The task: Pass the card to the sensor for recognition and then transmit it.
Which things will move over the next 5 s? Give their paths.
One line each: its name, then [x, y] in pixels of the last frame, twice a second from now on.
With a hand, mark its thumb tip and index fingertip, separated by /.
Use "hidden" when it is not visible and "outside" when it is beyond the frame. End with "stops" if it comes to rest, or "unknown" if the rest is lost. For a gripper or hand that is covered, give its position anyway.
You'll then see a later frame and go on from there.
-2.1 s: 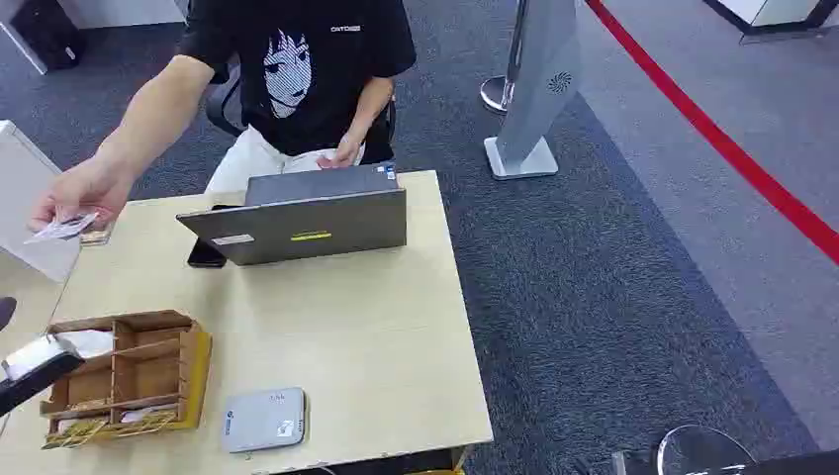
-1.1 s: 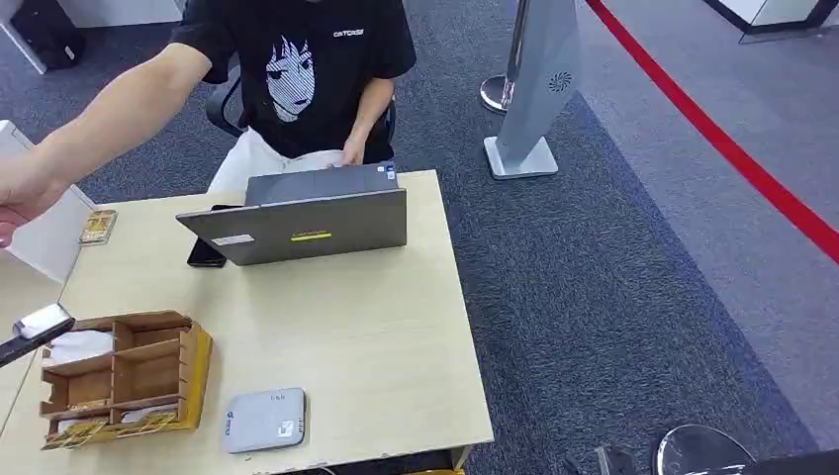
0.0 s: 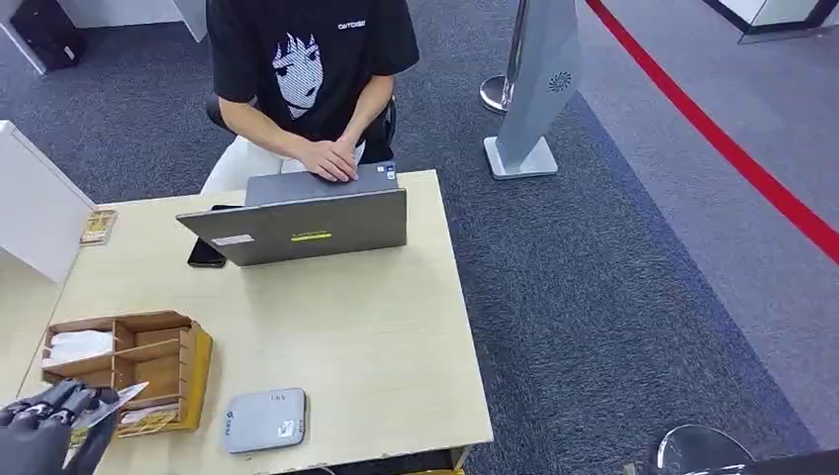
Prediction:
white ID card: [111, 405] [169, 419] [188, 422] [207, 426] [224, 431] [232, 439] [230, 423] [214, 351] [183, 291] [152, 231] [148, 222]
human hand on the left: [346, 159]/[357, 177] [347, 159]/[358, 177] [299, 157]/[310, 174] [251, 155]/[261, 171] [208, 157]/[220, 172] [193, 173]/[208, 186] [186, 167]/[200, 178] [155, 144]/[165, 152] [148, 173]/[150, 180] [142, 202]/[135, 207] [155, 173]/[148, 179]
human hand on the right: [329, 157]/[337, 171] [329, 157]/[337, 171] [322, 161]/[330, 172] [315, 164]/[323, 173] [304, 168]/[313, 176] [284, 172]/[293, 180] [282, 171]/[291, 180] [279, 169]/[287, 178] [285, 169]/[293, 178] [291, 168]/[299, 177] [277, 150]/[281, 168]
left robot hand: [115, 413]/[111, 394] [169, 423]/[168, 408] [193, 427]/[193, 412] [217, 432]/[217, 416] [236, 438]/[238, 421] [239, 446]/[240, 429] [235, 430]/[237, 413] [213, 361]/[215, 339] [164, 323]/[155, 270] [115, 285]/[96, 200] [118, 333]/[109, 244]

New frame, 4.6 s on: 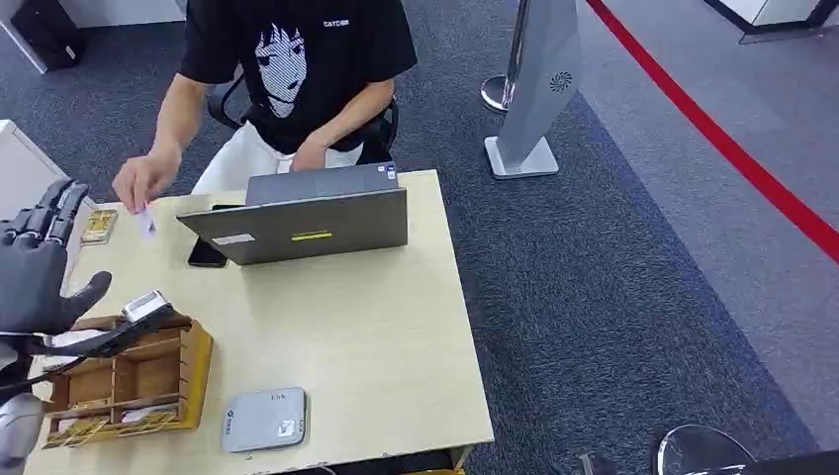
yellow patterned card: [147, 423] [147, 423] [147, 423] [147, 423] [147, 423] [147, 423] [147, 423] [150, 419] [156, 403] [115, 331] [42, 223]
gray laptop: [302, 217] [302, 217] [302, 217] [302, 217] [302, 217] [302, 217] [302, 212] [304, 207] [319, 204] [329, 203] [329, 202]
black smartphone: [215, 236] [215, 236] [215, 236] [215, 236] [215, 236] [215, 236] [215, 236] [215, 236] [216, 235] [224, 230] [237, 222]
human hand on the left: [140, 207]/[132, 213] [159, 164]/[152, 170] [177, 121]/[171, 128] [189, 116]/[186, 124] [211, 137]/[209, 145] [241, 159]/[239, 169] [252, 168]/[248, 179] [256, 168]/[250, 178] [251, 167]/[246, 178] [192, 180]/[196, 195] [100, 203]/[117, 226]
human hand on the right: [292, 168]/[300, 177] [274, 146]/[276, 166] [255, 124]/[251, 155] [252, 131]/[254, 161] [269, 146]/[276, 168] [307, 151]/[306, 164] [335, 147]/[334, 156] [352, 149]/[351, 158] [372, 155]/[364, 160] [377, 154]/[371, 159] [375, 152]/[376, 160]
left robot hand: [105, 277]/[84, 186] [121, 347]/[116, 258] [137, 417]/[147, 330] [141, 447]/[160, 361] [140, 450]/[160, 366] [141, 447]/[160, 364] [143, 440]/[162, 358] [152, 429]/[162, 384] [155, 409]/[157, 390] [109, 336]/[110, 319] [34, 230]/[37, 214]

